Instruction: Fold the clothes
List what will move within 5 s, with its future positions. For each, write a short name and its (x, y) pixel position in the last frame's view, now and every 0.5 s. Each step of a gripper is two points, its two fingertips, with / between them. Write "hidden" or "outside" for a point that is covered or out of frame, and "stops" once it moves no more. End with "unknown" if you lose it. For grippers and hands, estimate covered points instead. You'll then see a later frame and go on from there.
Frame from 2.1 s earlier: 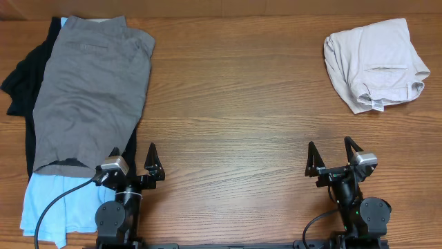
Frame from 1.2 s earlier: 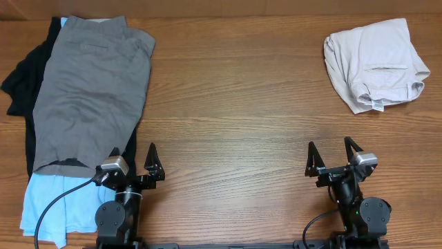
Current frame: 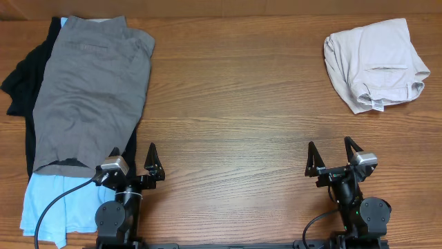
robot's left gripper: (119, 149)/(152, 144) (119, 149)/(152, 144) (119, 149)/(152, 144) (119, 149)/(152, 144) (119, 149)/(152, 144) (119, 149)/(152, 144) (128, 147)/(162, 147) (116, 137)/(155, 138) (116, 115)/(156, 114) (128, 72)/(167, 76) (136, 42)/(171, 45)
robot's right gripper: (311, 143)/(345, 138) (311, 143)/(345, 138) (311, 143)/(345, 138) (311, 143)/(345, 138) (311, 143)/(345, 138) (311, 142)/(346, 137) (306, 144)/(340, 135) (307, 134)/(344, 114) (294, 89)/(321, 77) (295, 64)/(323, 61) (301, 48)/(332, 42)

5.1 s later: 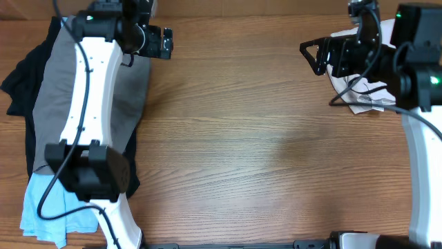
gray shorts: (90, 95) (90, 95) (90, 95) (90, 95) (89, 95) (131, 90) (242, 76) (269, 89) (229, 116) (223, 116) (223, 116)
robot's left gripper: (139, 44)/(172, 47) (129, 58)/(159, 58) (125, 67)/(149, 66) (137, 72)/(146, 72) (136, 63)/(137, 63) (139, 10)/(139, 10) outside (259, 14)/(262, 14) (186, 44)/(198, 46) (175, 45)/(195, 46) (157, 53)/(180, 51)
robot's right gripper: (301, 48)/(330, 44) (287, 60)/(310, 62) (283, 63)/(306, 65) (283, 61)/(305, 64) (283, 62)/(305, 64) (286, 75)/(304, 79) (345, 67)/(367, 76) (353, 71)/(378, 83) (343, 73)/(366, 84) (316, 68)/(343, 73) (296, 73)/(322, 78)

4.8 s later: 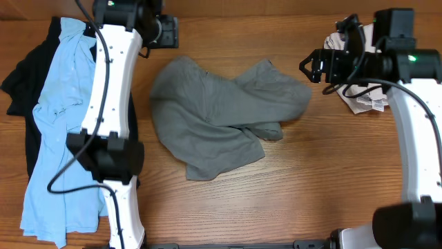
gray shorts: (223, 116) (223, 116) (227, 121) (230, 123) (225, 123) (225, 123) (222, 120) (201, 99) (200, 108) (216, 109) (236, 59)
robot's left gripper: (153, 41)/(176, 39) (166, 69)/(188, 66) (182, 101)/(183, 101) (187, 107)/(198, 107) (159, 77)/(183, 78) (163, 82)/(185, 81) (176, 81)/(176, 81) (172, 11)/(172, 11) (233, 62)/(233, 62) (246, 45)/(246, 45) outside
robot's right gripper: (301, 67)/(328, 69) (295, 76)/(319, 81) (297, 78)/(318, 83) (296, 81)/(318, 87) (295, 79)/(319, 86) (295, 78)/(319, 85) (295, 75)/(319, 82) (290, 68)/(311, 75) (336, 35)/(363, 45) (337, 40)/(364, 50) (303, 48)/(331, 53)

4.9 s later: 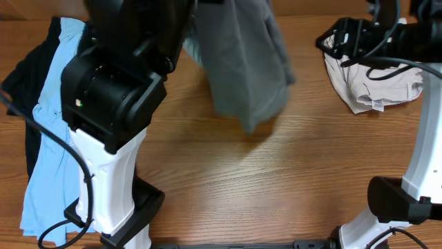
gray shorts: (242, 58) (212, 64) (194, 66) (195, 60) (203, 60) (229, 78) (252, 105) (252, 135) (242, 115) (237, 116) (235, 116)
robot's left gripper: outside outside outside outside outside outside (123, 28)/(124, 28) (146, 58)/(146, 58) (168, 50)/(169, 50) (149, 30)/(184, 25) (157, 74)/(189, 73)
robot's right gripper: (315, 45)/(342, 52) (258, 72)/(285, 70) (200, 87)/(224, 82) (209, 80)/(225, 80) (224, 82)/(224, 82) (325, 59)/(325, 59) (398, 79)/(398, 79) (391, 83)/(391, 83) (342, 54)/(342, 54) (298, 36)/(327, 44) (299, 63)/(328, 71)

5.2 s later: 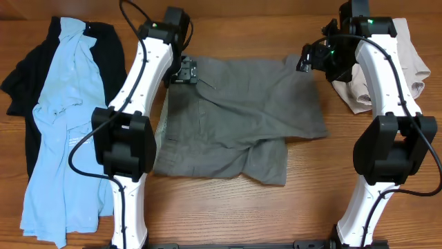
gray shorts: (235, 116) (235, 116) (235, 116) (232, 114) (229, 112) (228, 111) (228, 111) (228, 111) (228, 111) (229, 107) (237, 85)
robot's left gripper: (158, 82)/(188, 81) (166, 94)/(186, 94) (168, 97)/(181, 98) (173, 97)/(174, 97) (165, 60)/(165, 60) (160, 49)/(160, 49) (160, 49)/(160, 49) (160, 49)/(160, 49) (160, 49)/(160, 49) (158, 48)/(158, 48) (141, 17)/(141, 17)
robot's right gripper: (298, 69)/(327, 77) (298, 67)/(327, 75) (298, 67)/(327, 75) (298, 67)/(326, 75) (297, 72)/(326, 80) (294, 77)/(322, 85) (296, 74)/(318, 79) (296, 78)/(312, 83) (299, 81)/(308, 84) (310, 81)/(310, 81) (360, 35)/(361, 35)

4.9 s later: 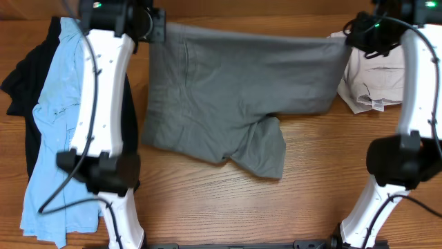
gray shorts: (235, 91) (242, 78) (247, 126) (242, 126) (224, 99) (220, 104) stops
robot's left gripper: (149, 29)/(150, 29) (97, 7)/(98, 7) (37, 69)/(38, 69) (114, 25)/(115, 25) (154, 19)/(154, 19) (139, 21)/(171, 17) (90, 6)/outside (83, 59)/(135, 52) (106, 94)/(150, 89) (121, 107)/(160, 104) (123, 109)/(162, 106)
robot's right gripper: (349, 41)/(349, 41) (418, 35)/(418, 35) outside (407, 46)/(407, 46) (322, 37)/(322, 37) (291, 20)/(317, 29) (328, 6)/(364, 19) (346, 51)/(387, 64) (314, 127)/(335, 138) (289, 140)/(307, 149) (296, 146)/(297, 146)

